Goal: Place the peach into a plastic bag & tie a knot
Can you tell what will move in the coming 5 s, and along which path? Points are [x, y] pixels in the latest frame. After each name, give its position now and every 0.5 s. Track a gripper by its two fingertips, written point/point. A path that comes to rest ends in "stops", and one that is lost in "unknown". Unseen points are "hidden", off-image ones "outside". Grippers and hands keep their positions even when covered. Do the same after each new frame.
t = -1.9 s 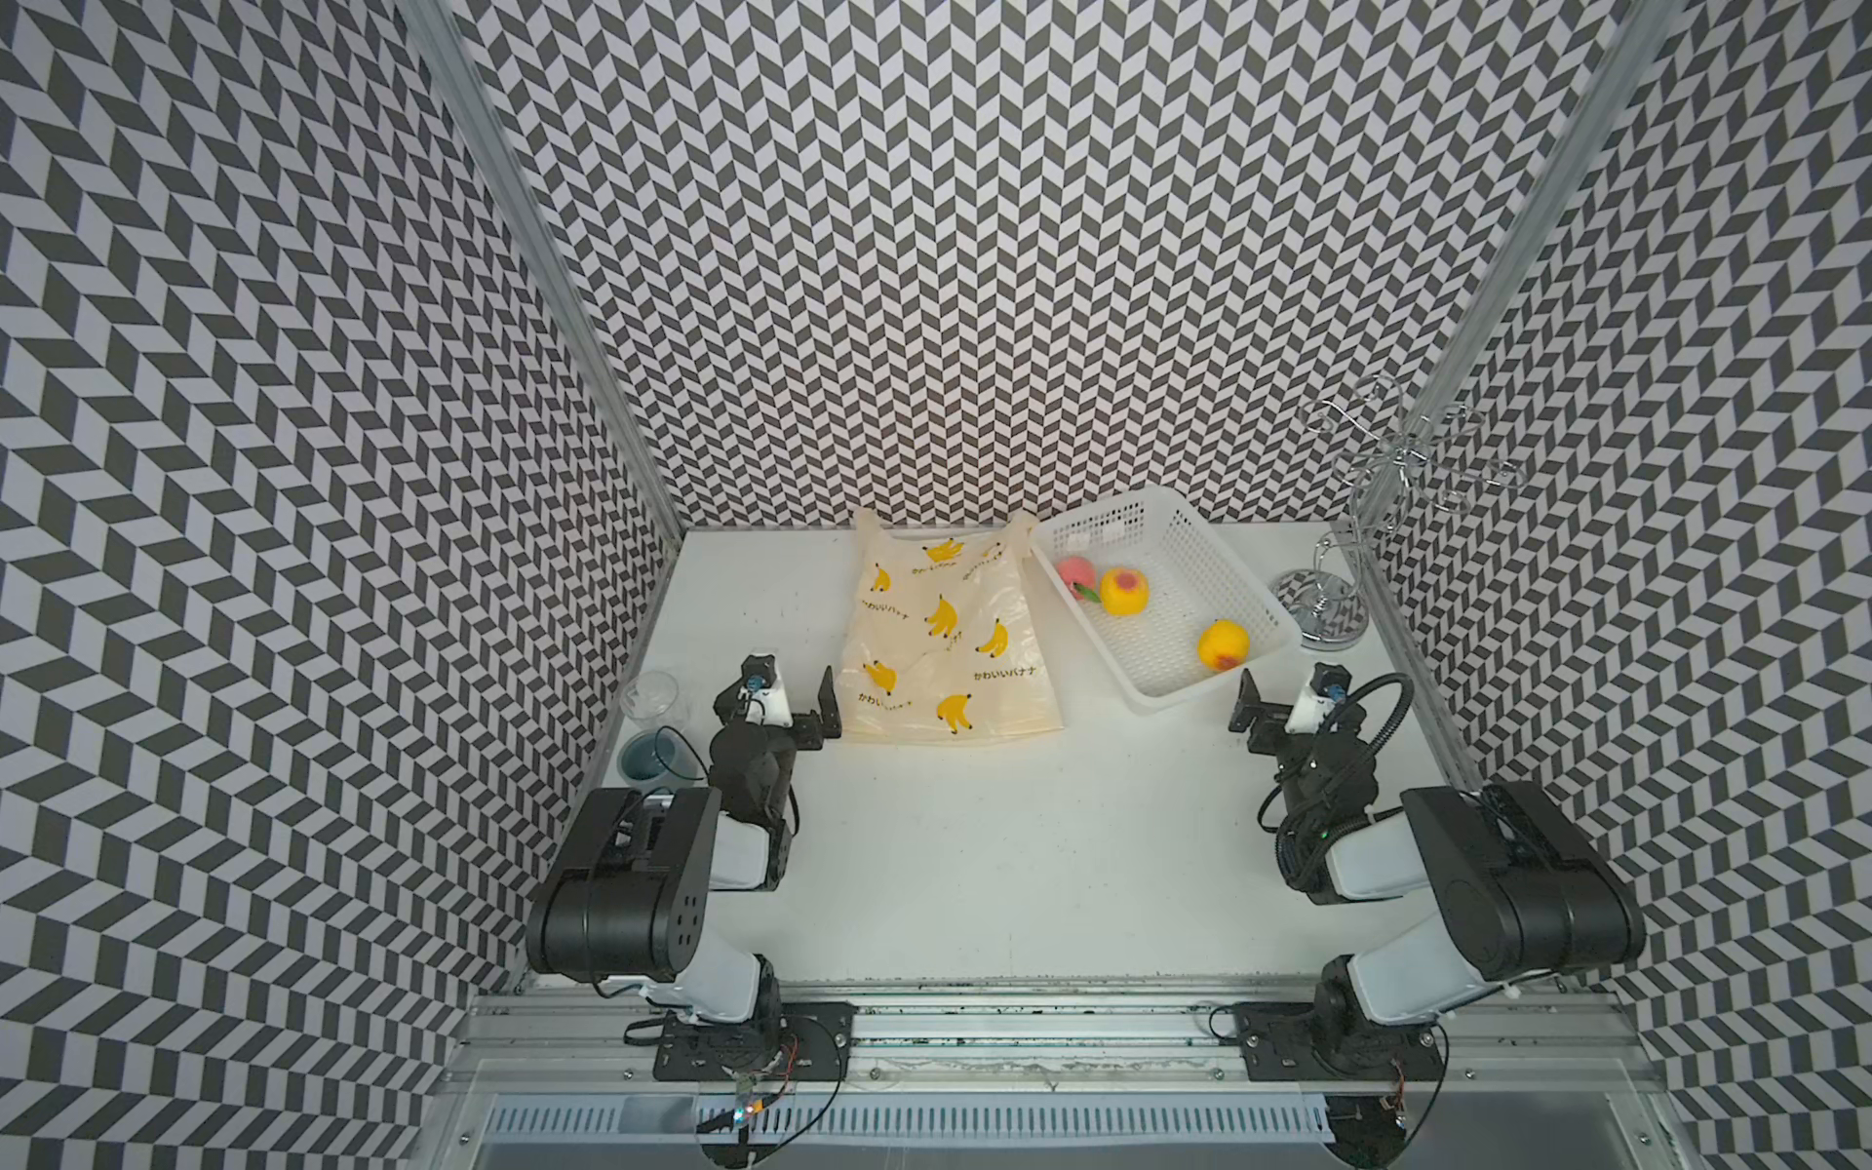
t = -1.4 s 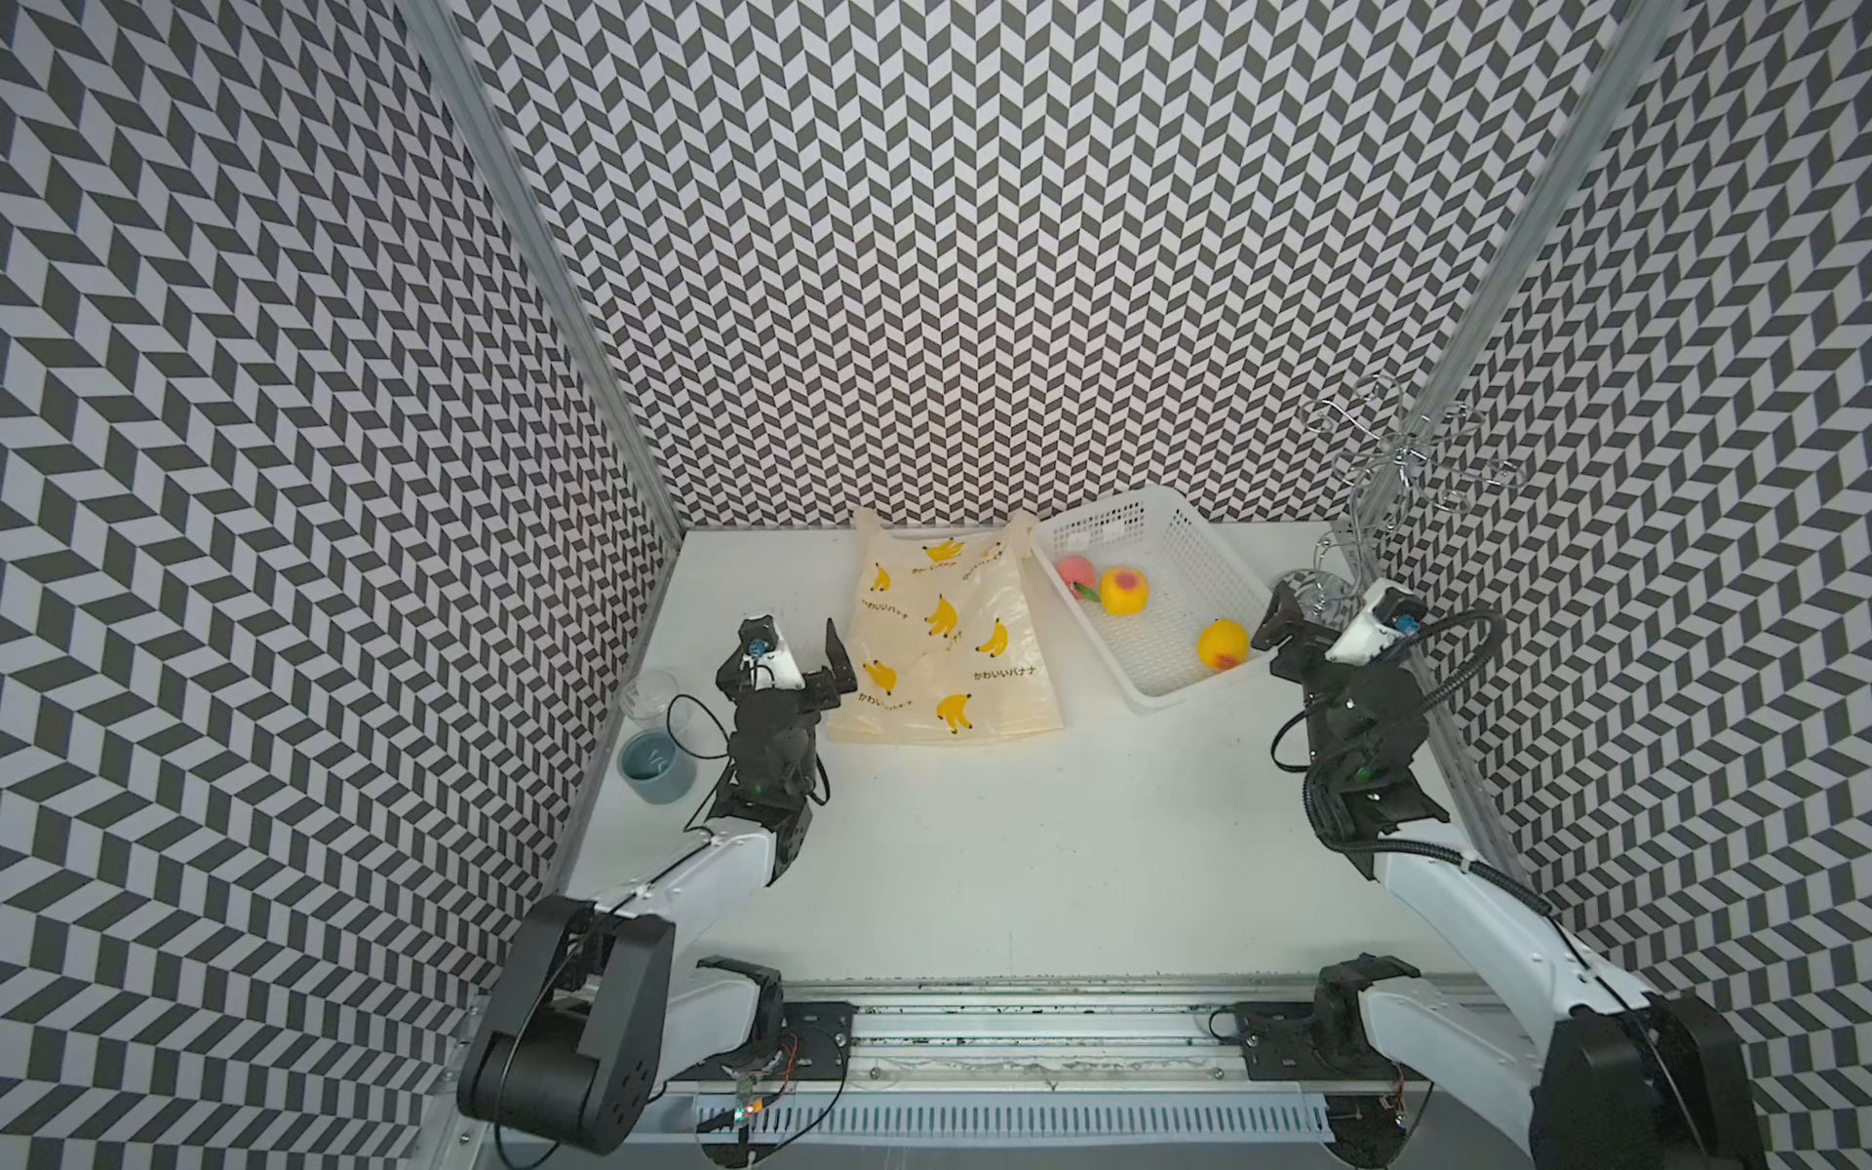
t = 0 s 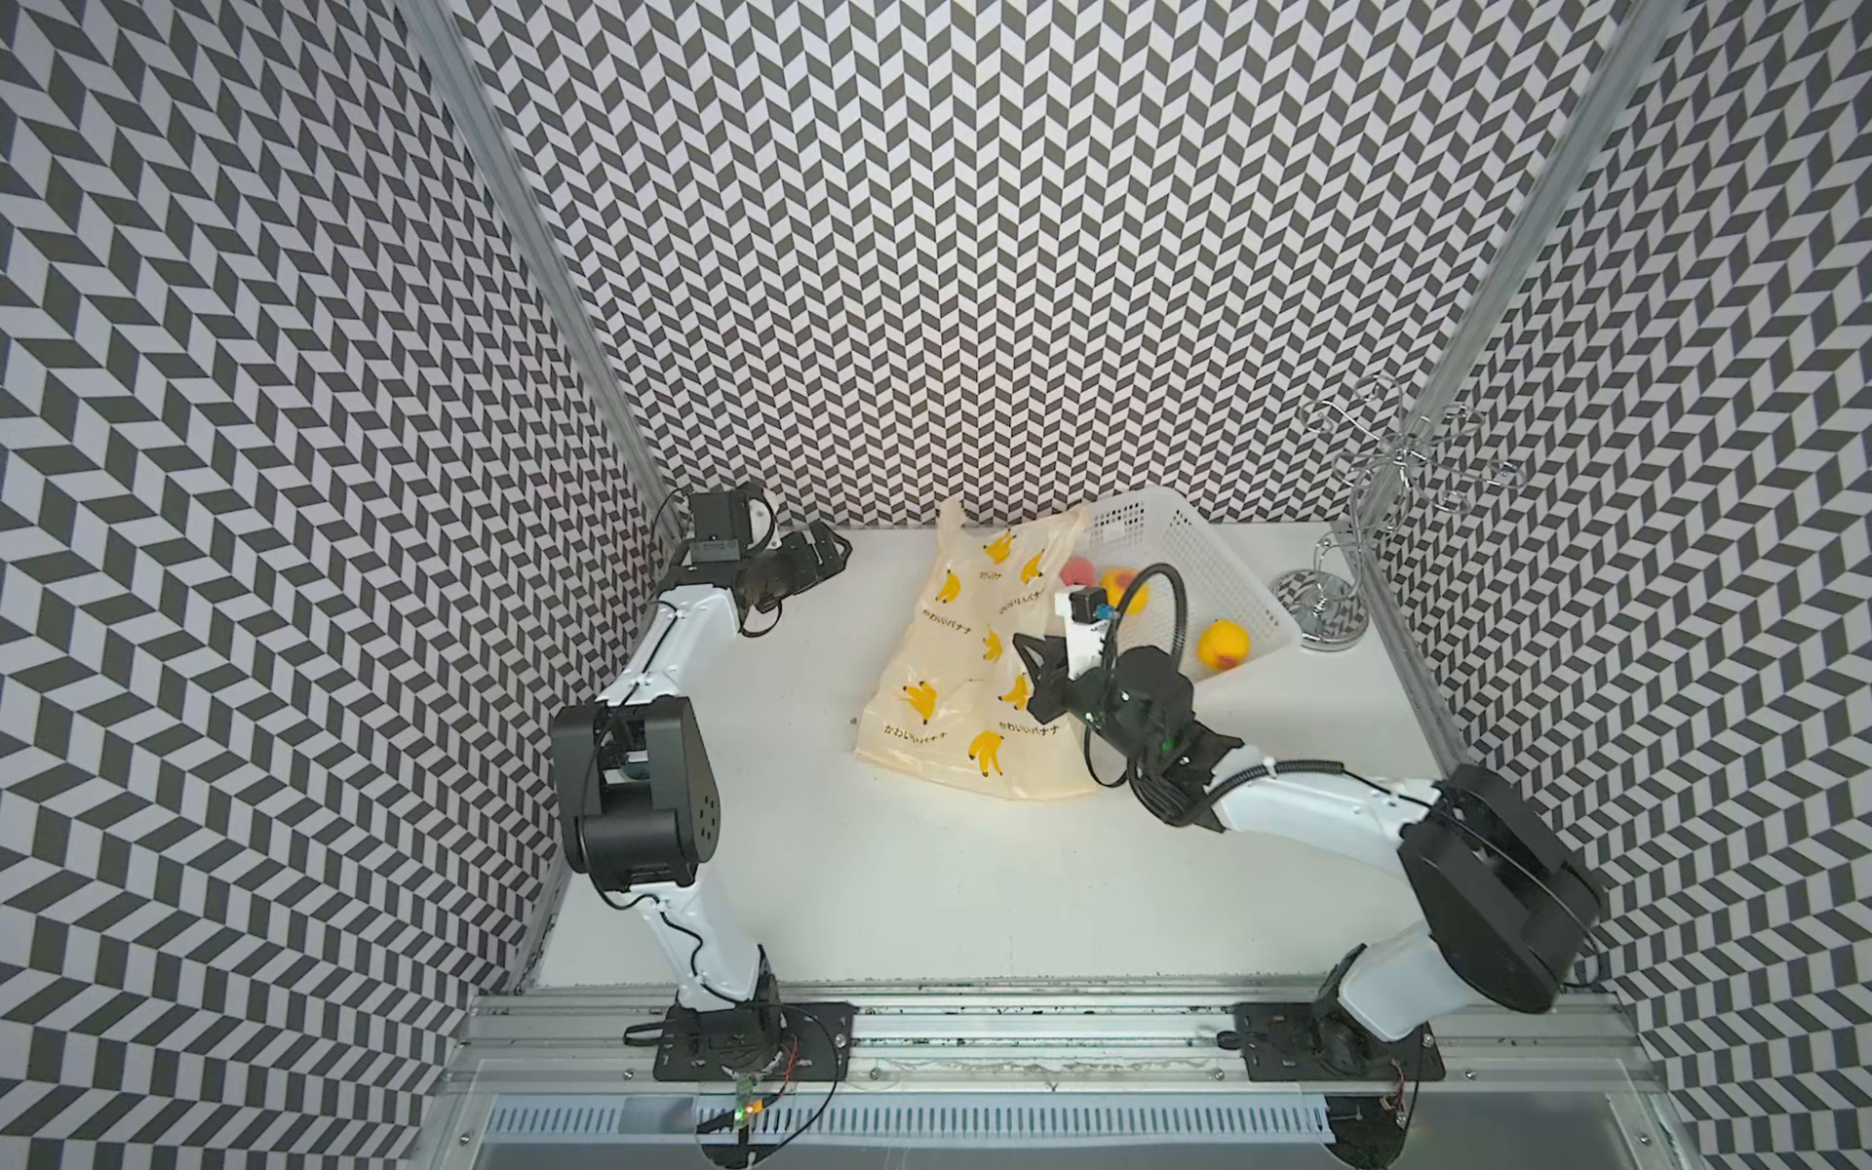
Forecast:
banana-print plastic bag: [983, 667] [1027, 701] [1018, 743] [1009, 734] [893, 625] [882, 565] [1000, 591] [1000, 594] [999, 594] stops
pink peach: [1076, 576] [1076, 576] [1076, 576] [1076, 576] [1076, 576] [1076, 576] [1076, 576] [1085, 585] [1104, 621] [1038, 627] [990, 621]
yellow peach: [1123, 591] hidden [1123, 591] [1123, 591] [1123, 591] [1123, 591] hidden hidden [1137, 582] [1072, 580] [1027, 571]
robot's left gripper: [801, 575]/[852, 547] [916, 513]/[958, 491] [1005, 580]/[1049, 565] [990, 560]/[991, 560] [907, 418]/[908, 419] [969, 583]/[969, 583] stops
robot's right gripper: [1018, 635]/[1021, 634] [1064, 690]/[1067, 687] [1037, 724]/[1039, 721] [1048, 721]/[1053, 716] [1073, 677]/[1121, 659] [1138, 573]/[1181, 584] [1098, 585]/[1151, 597] [1105, 588]/[1147, 597] [1149, 560]/[1185, 568] [1049, 580]/[1076, 579] [1015, 585]/[1035, 589]

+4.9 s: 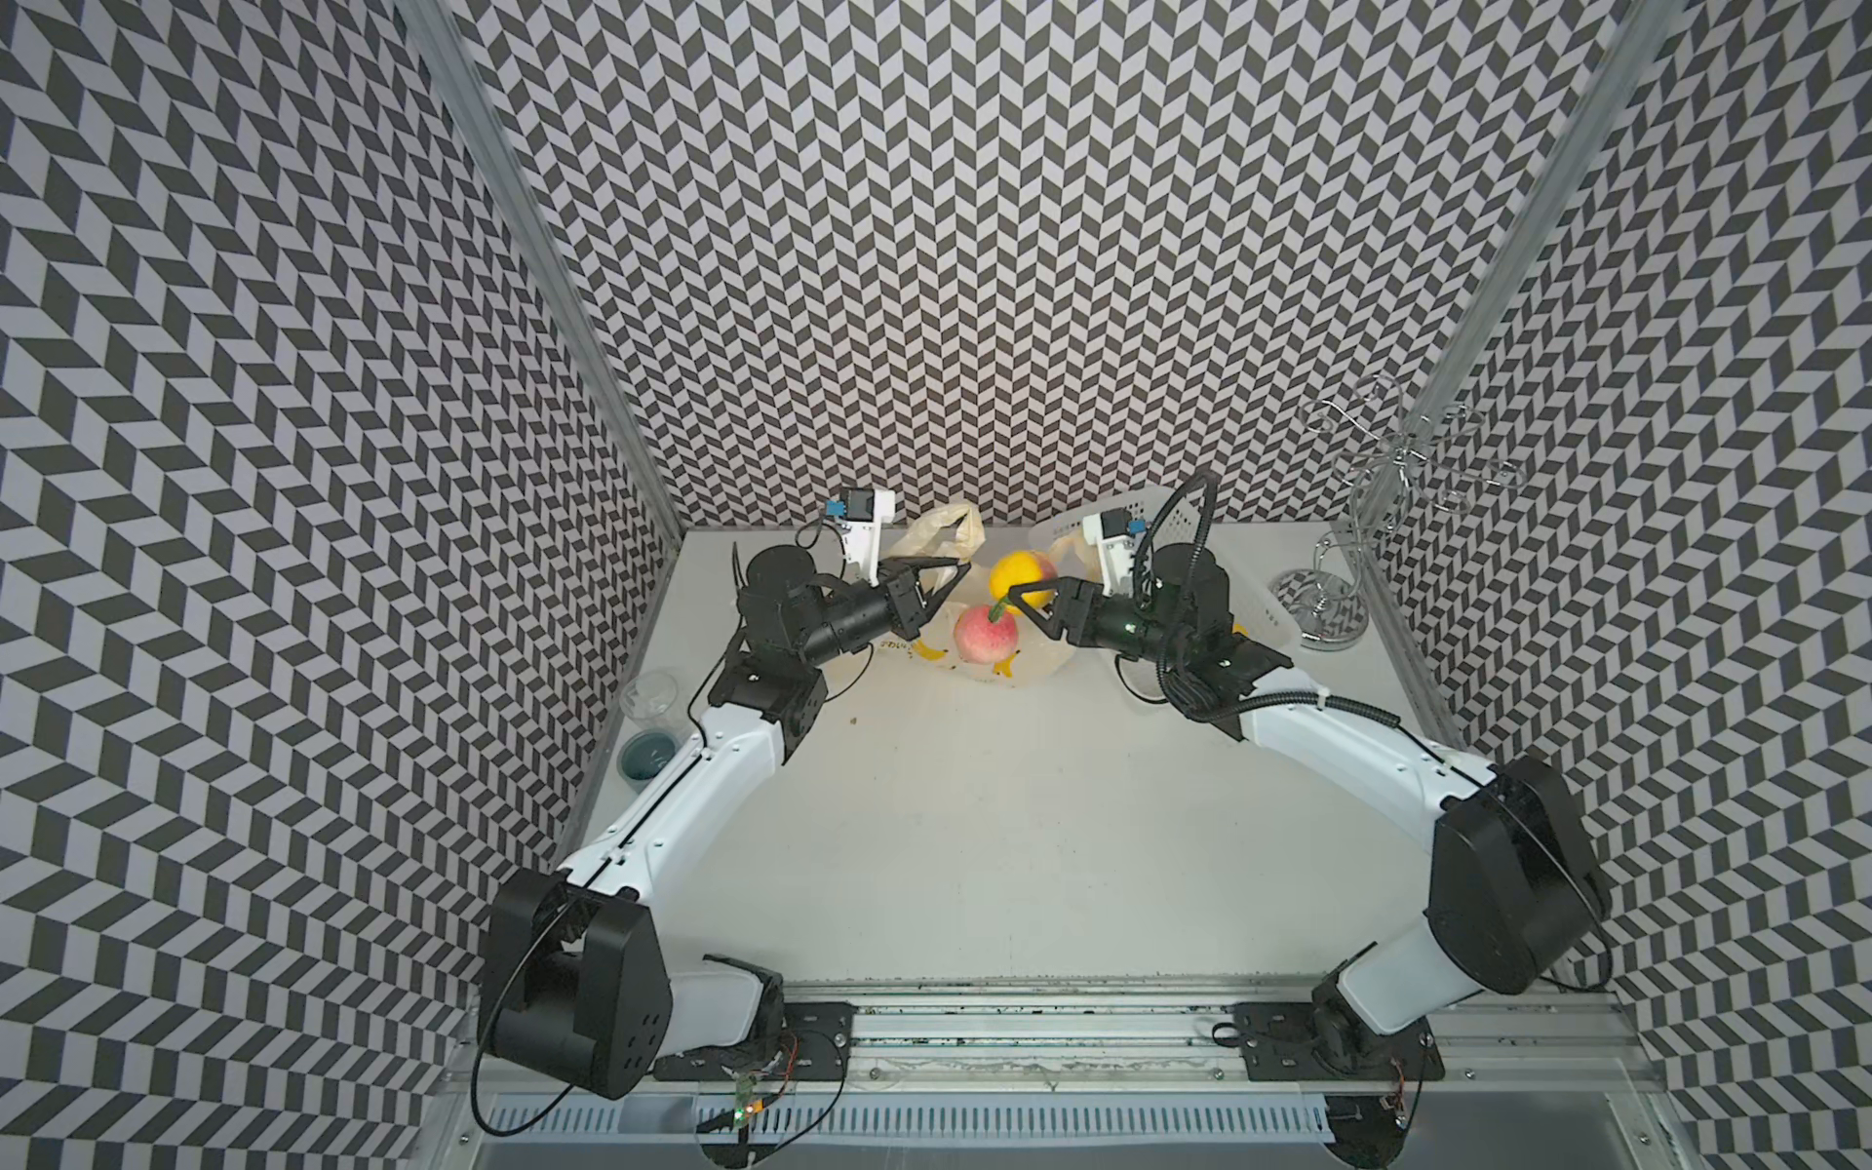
pink peach: [986, 632] [1009, 577] [1013, 579] [1007, 594] hidden hidden hidden [1089, 602] [1092, 608] [1087, 605] [1084, 591]
yellow peach: [1021, 579] [1050, 537] [1057, 542] [1048, 558] [1033, 569] [1028, 581] [1079, 575] [1114, 577] [1132, 585] [1152, 588] hidden
robot's left gripper: [969, 562]/[970, 563] [972, 574]/[972, 574] [982, 562]/[983, 562] [984, 557]/[984, 557] [994, 543]/[994, 543] [996, 542]/[996, 542] [1061, 517]/[1061, 517] [1091, 520]/[1092, 520] [1098, 514]/[1098, 514] [1097, 516]/[1098, 516] [1079, 512]/[1079, 512]
robot's right gripper: [1015, 591]/[1035, 595] [1055, 526]/[1077, 530] [1045, 543]/[1071, 550] [1036, 575]/[1063, 579] [1010, 590]/[1036, 593] [1022, 592]/[1041, 599] [1065, 586]/[1085, 599] [1128, 576]/[1142, 605] [1149, 575]/[1168, 609] [1080, 601]/[1107, 620] [1041, 577]/[1054, 590]

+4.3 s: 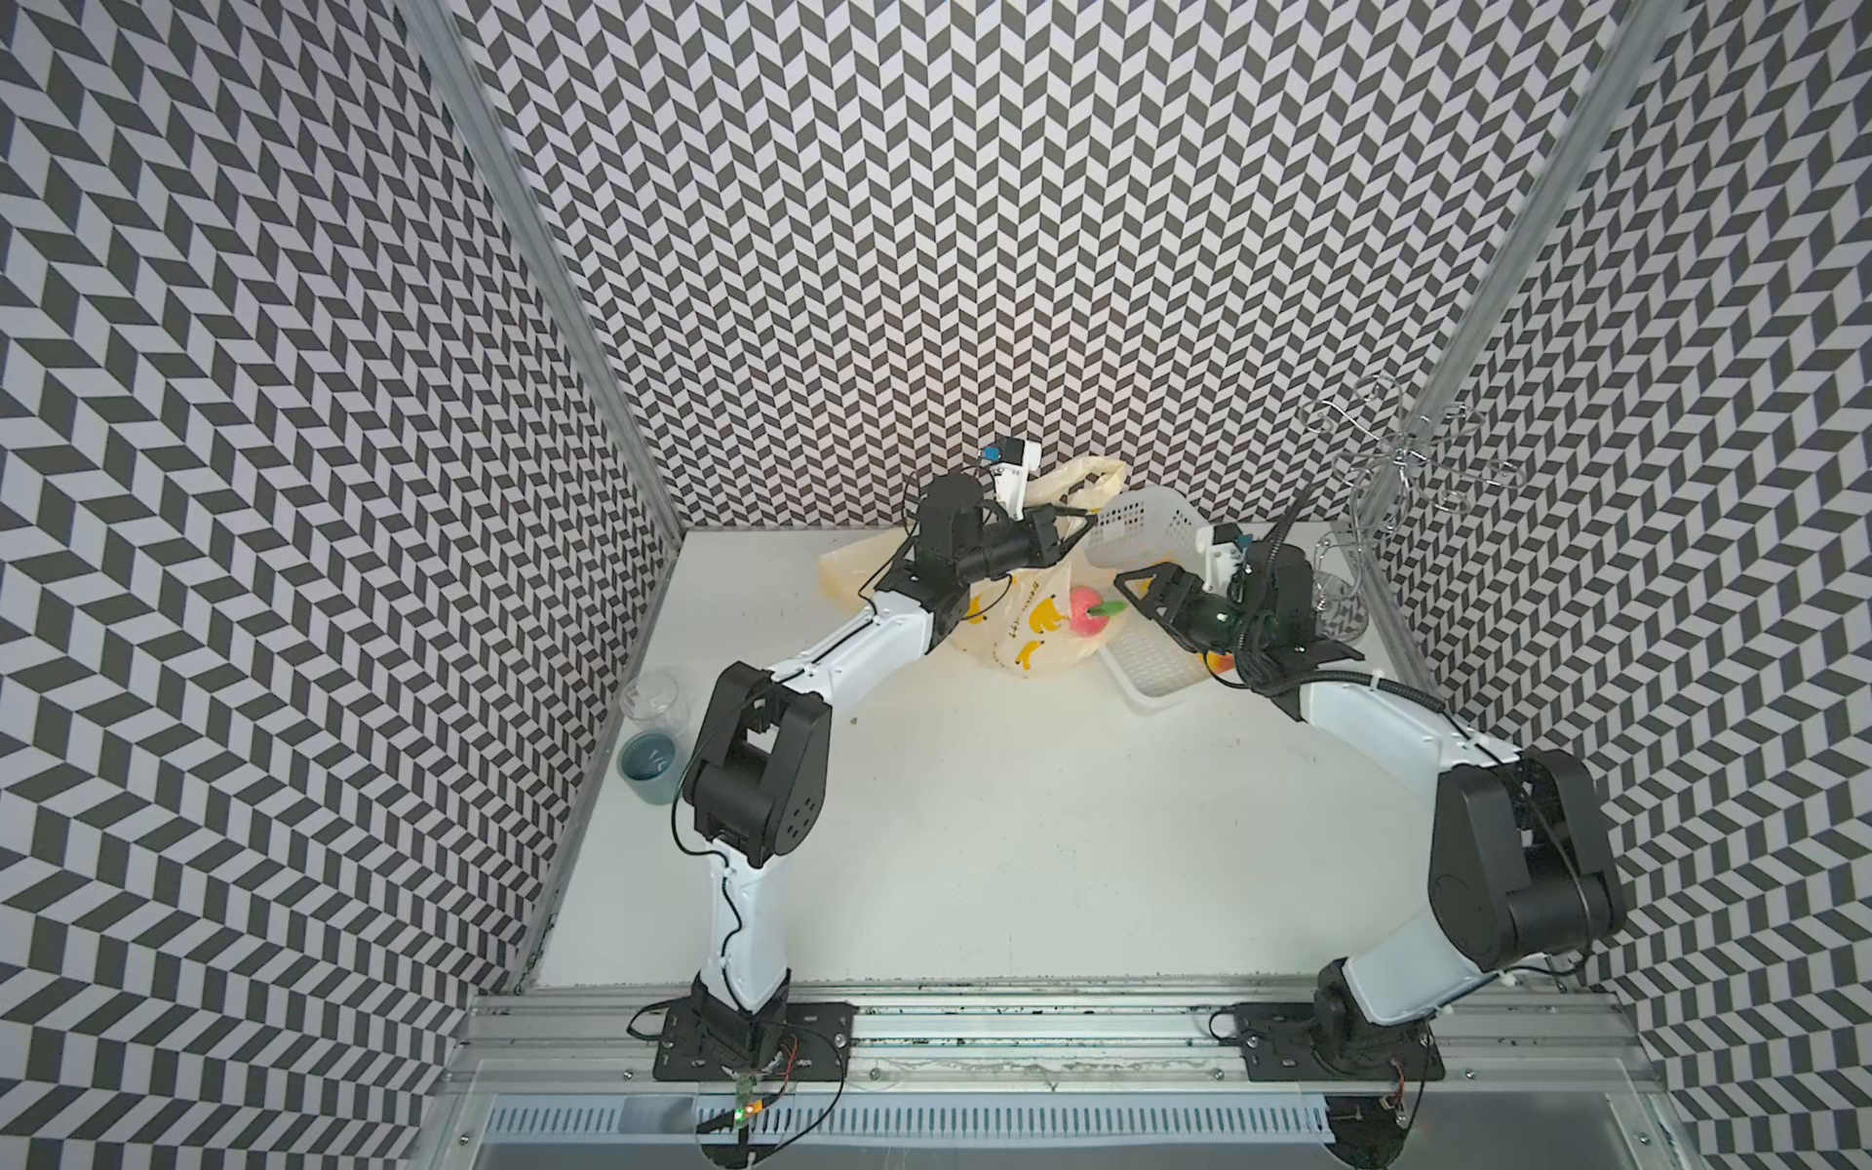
pink peach: [1088, 611] [1085, 597] [1084, 585] [1088, 585] [1087, 585] [1084, 584] [1081, 579] [1085, 571] [1082, 547] hidden hidden
robot's left gripper: [1097, 516]/[1098, 516] [1093, 516]/[1094, 516] [1047, 508]/[1047, 508] [1042, 517]/[1042, 517] [1041, 519]/[1041, 519] [1041, 513]/[1042, 513] [1050, 518]/[1051, 518] [1051, 513]/[1051, 513] [1045, 515]/[1045, 515] [1046, 509]/[1047, 509] [995, 506]/[995, 506]
robot's right gripper: [1116, 580]/[1144, 604] [1058, 593]/[1073, 608] [1084, 576]/[1103, 593] [1135, 549]/[1184, 568] [1128, 572]/[1180, 588] [1063, 571]/[1112, 577] [1065, 583]/[1113, 587] [1094, 585]/[1124, 591] [1076, 555]/[1102, 558] [980, 603]/[1016, 612] [1125, 512]/[1177, 530]

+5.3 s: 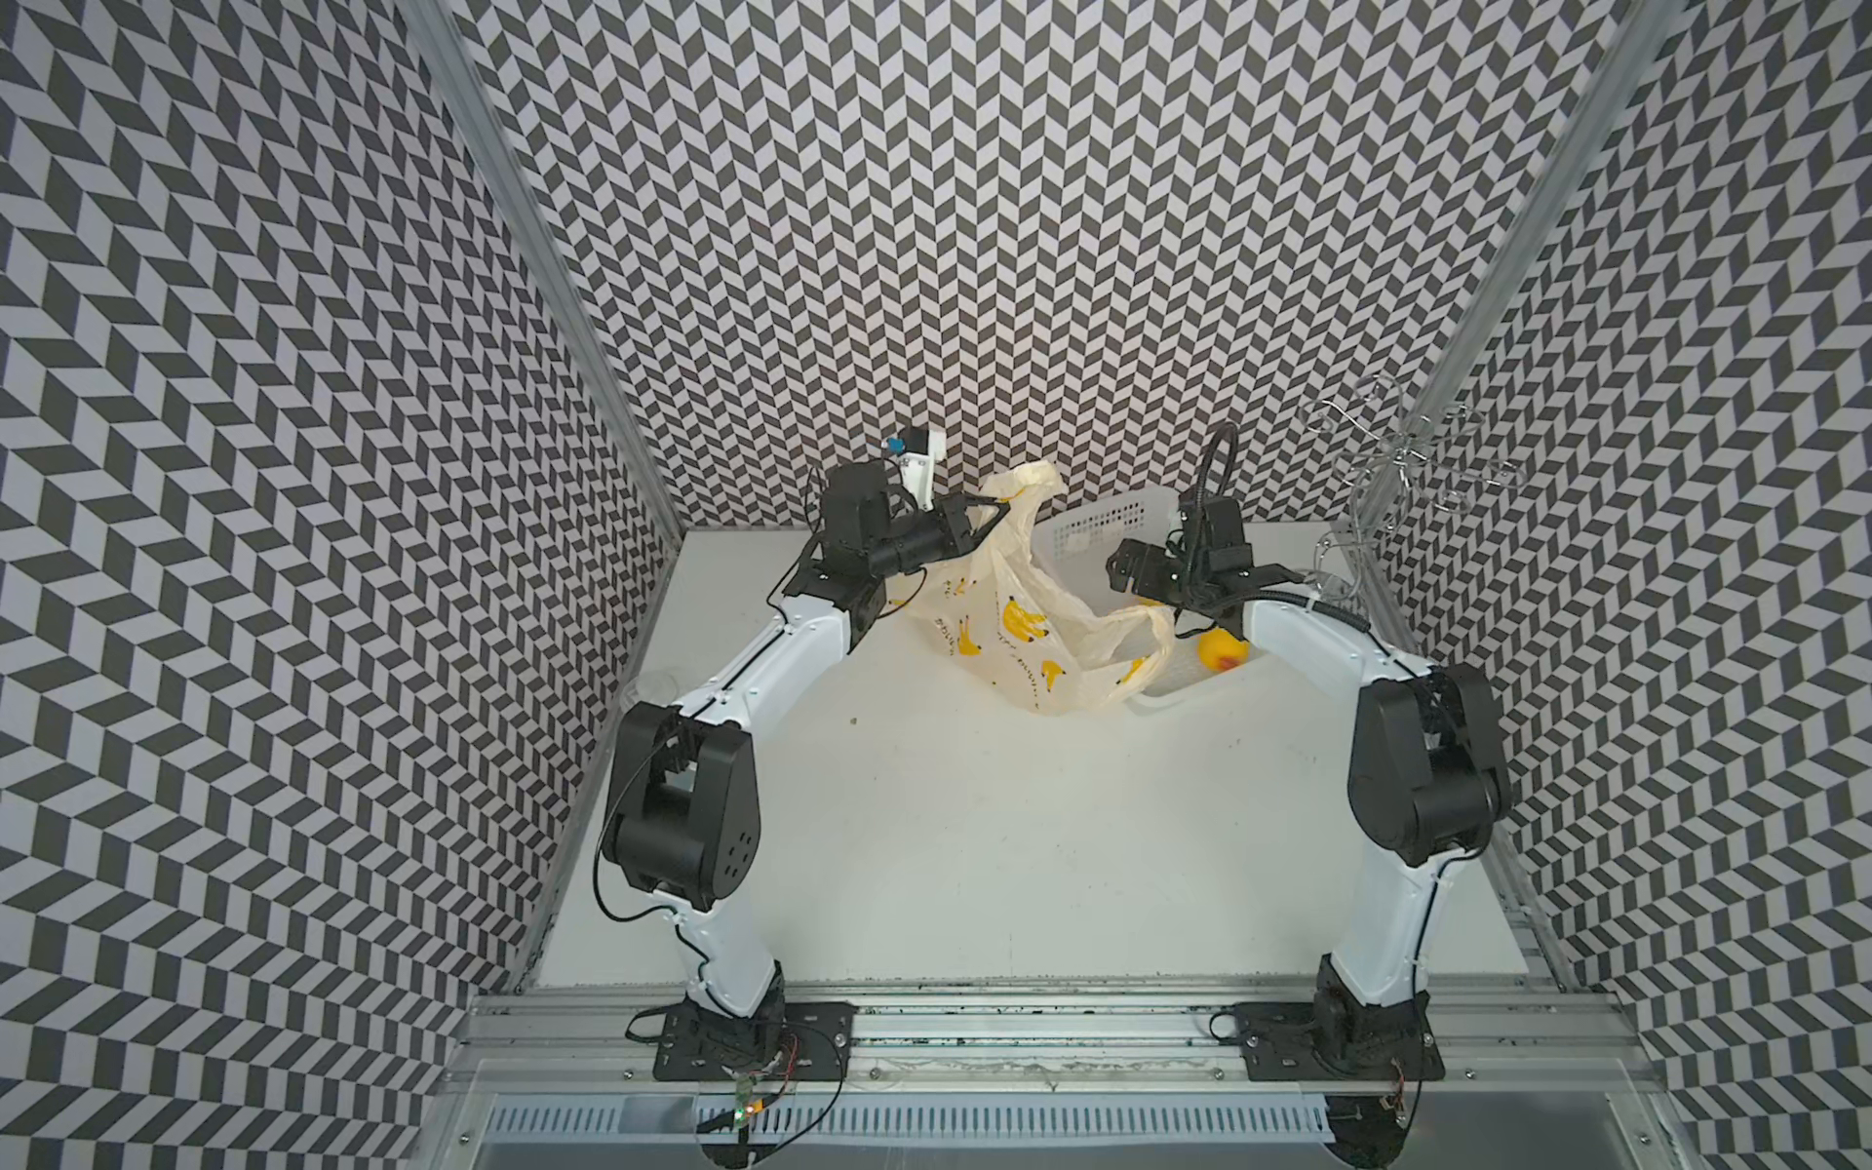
yellow peach: [1158, 585] [1158, 585] [1152, 588] [1174, 520] [1087, 593] hidden [1009, 661] hidden hidden hidden hidden
robot's right gripper: [1110, 561]/[1168, 578] [1127, 552]/[1189, 563] [1131, 569]/[1173, 576] [1158, 526]/[1200, 535] [1058, 592]/[1094, 593] [987, 604]/[1037, 610] [1165, 545]/[1224, 565] [1185, 621]/[1251, 630] [1165, 633]/[1231, 641] [1165, 650]/[1222, 654] [1159, 599]/[1199, 604]

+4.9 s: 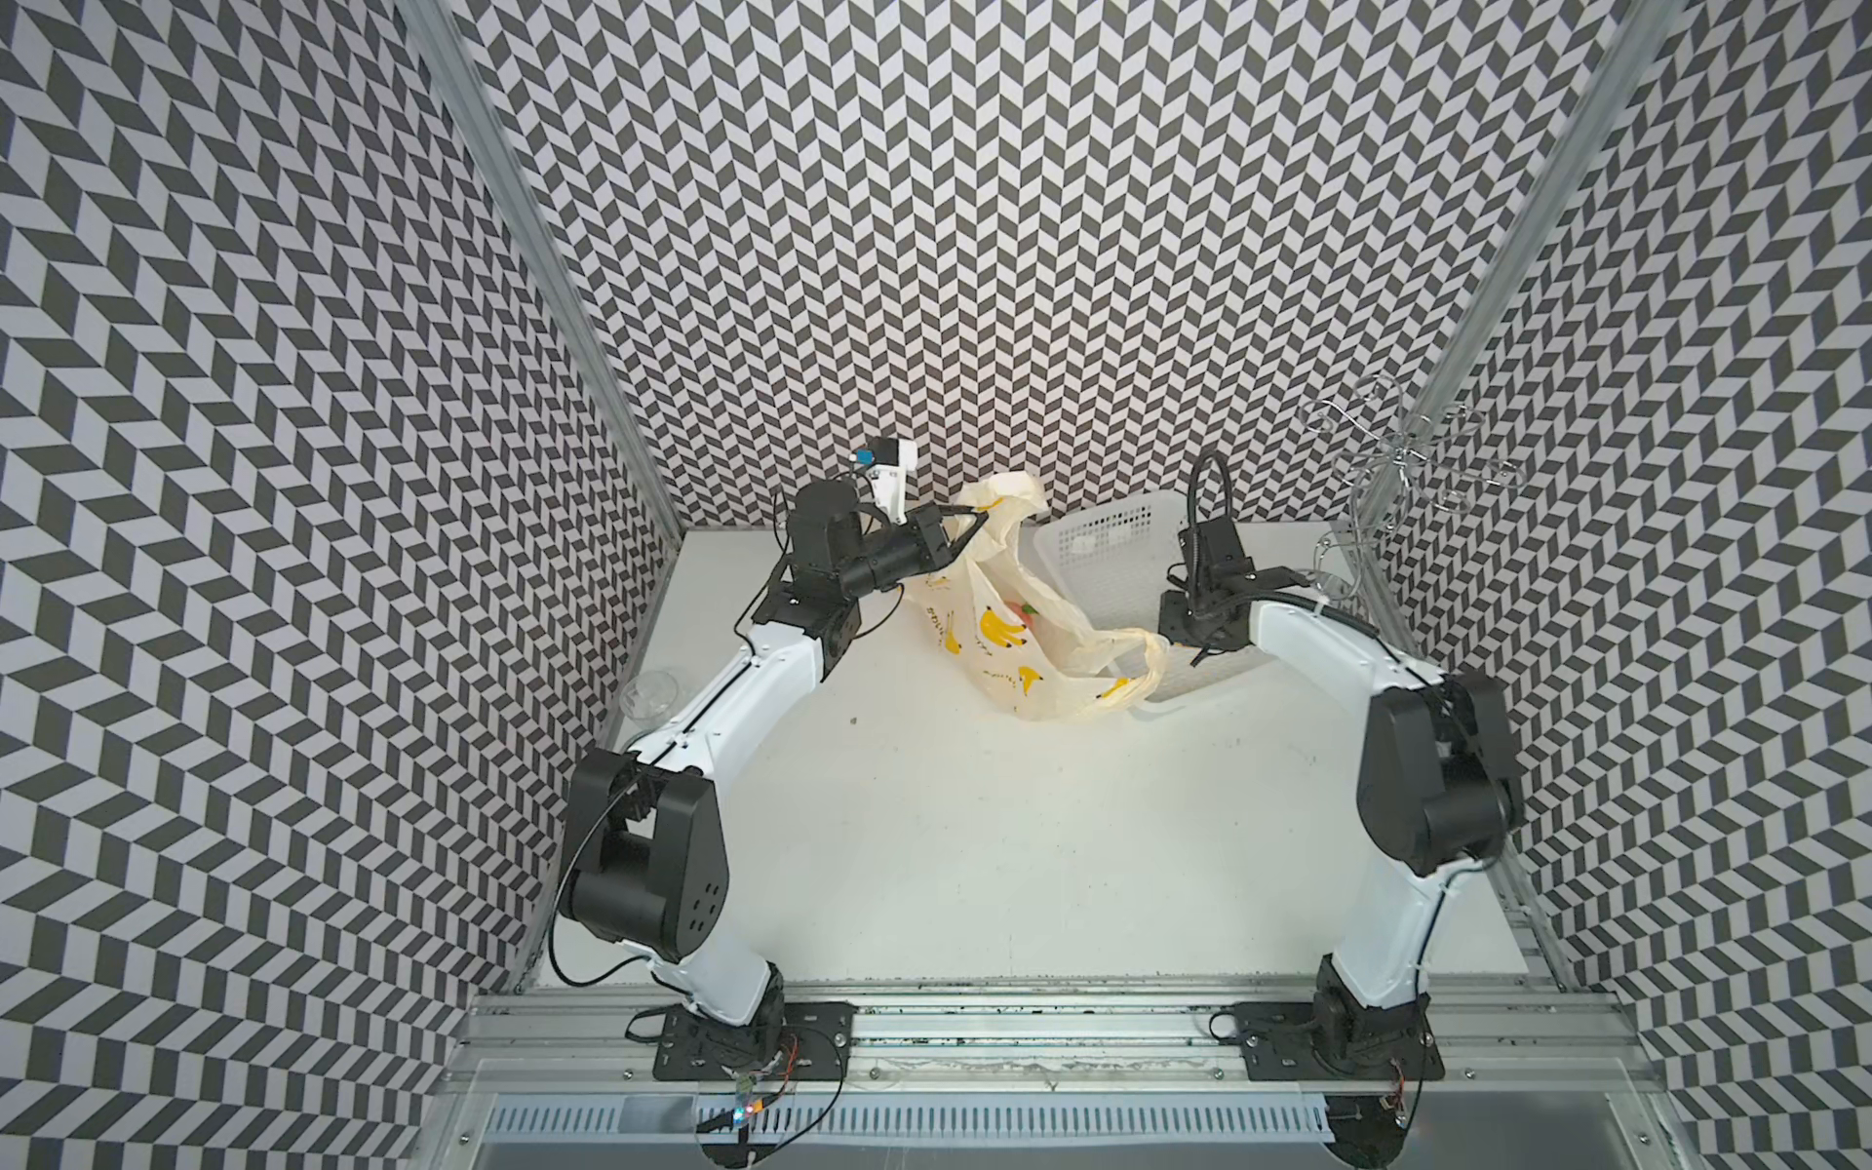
banana-print plastic bag: [1021, 617] [1018, 612] [1019, 625] [1011, 645] [1005, 657] [1003, 661] [1001, 664] [1005, 668] [1011, 672] [1017, 678] [1007, 711]
pink peach: [1015, 620] hidden hidden hidden [983, 639] [985, 643] [986, 647] [984, 649] hidden hidden [994, 696]
yellow peach: hidden hidden hidden hidden [998, 670] [999, 672] [1000, 673] [1000, 673] hidden hidden [1006, 737]
yellow peach: hidden [1062, 611] [1033, 637] [1025, 677] [1022, 700] [1024, 701] [1027, 702] [1029, 700] hidden hidden [1018, 775]
robot's left gripper: [987, 513]/[988, 513] [988, 512]/[989, 512] [997, 517]/[997, 516] [973, 538]/[974, 538] [975, 575]/[976, 575] [986, 595]/[987, 595] [976, 596]/[976, 596] [979, 594]/[980, 594] [984, 598]/[984, 598] [930, 568]/[982, 603] [939, 542]/[988, 608]
robot's right gripper: [1165, 623]/[1205, 628] [1070, 597]/[1105, 597] [997, 608]/[1048, 616] [1036, 584]/[1091, 580] [1016, 593]/[1037, 620] [993, 548]/[996, 569] [994, 529]/[1013, 544] [963, 588]/[1025, 584] [986, 578]/[1018, 574] [999, 561]/[1002, 559] [988, 597]/[989, 595]

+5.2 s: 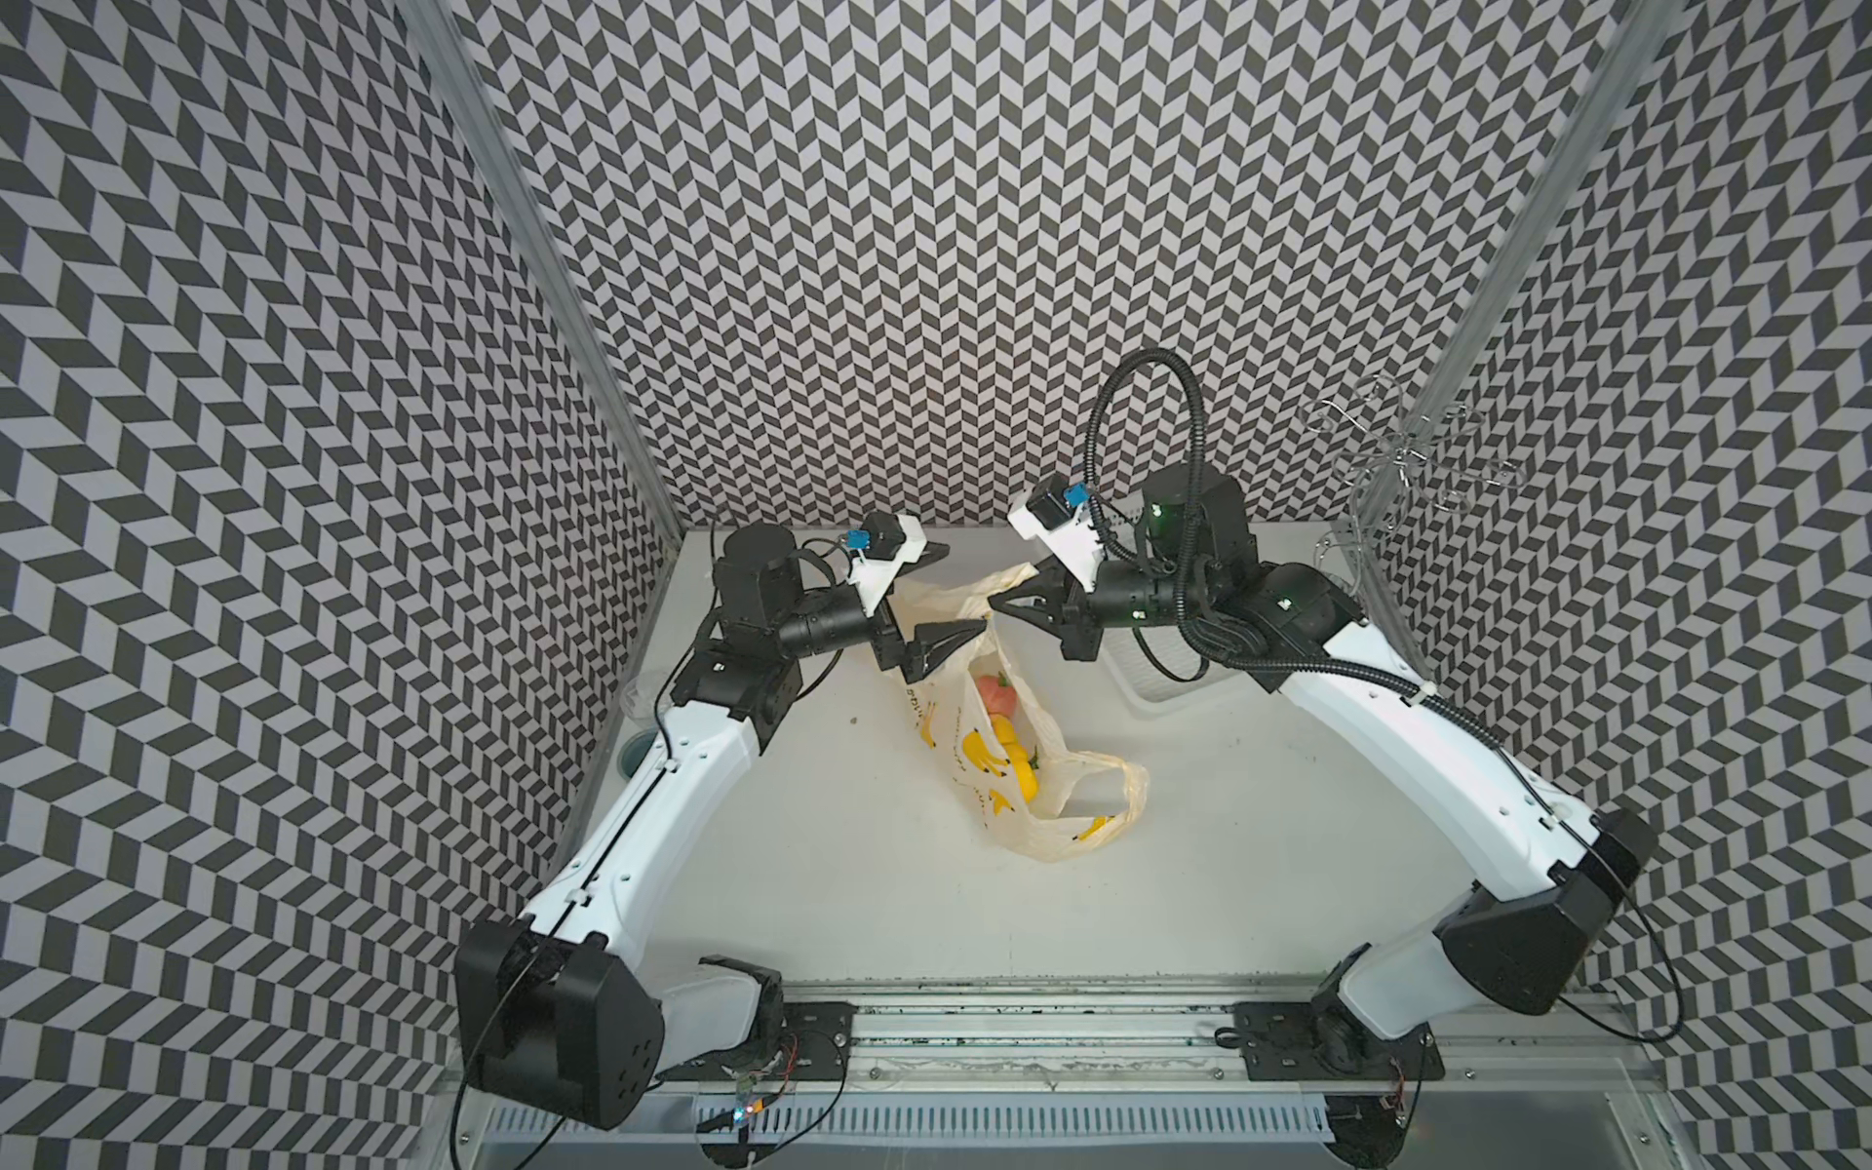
banana-print plastic bag: [1003, 722] [1017, 731] [1020, 694] [956, 652] [957, 661] [959, 663] [959, 678] [958, 701] [957, 724] stops
yellow peach: [1018, 775] [1018, 790] hidden hidden hidden hidden hidden hidden [1006, 743] stops
robot's left gripper: [952, 553]/[986, 624] [1001, 606]/[1009, 648] [995, 593]/[995, 594] [932, 572]/[933, 572] [932, 578]/[933, 578] [930, 590]/[930, 590] [984, 647]/[993, 649] [989, 649]/[1006, 657] [1024, 671]/[1040, 689] [1028, 673]/[1040, 686] [1025, 675]/[1026, 680]
robot's right gripper: [992, 600]/[994, 598] [995, 596]/[996, 593] [1005, 566]/[1024, 538] [1127, 616]/[1187, 618] [1084, 642]/[1112, 648] [1082, 558]/[1085, 557] [1013, 605]/[1015, 602] [1002, 626]/[1003, 623] [993, 632]/[993, 629] [968, 648]/[968, 645] [960, 643]/[964, 620]

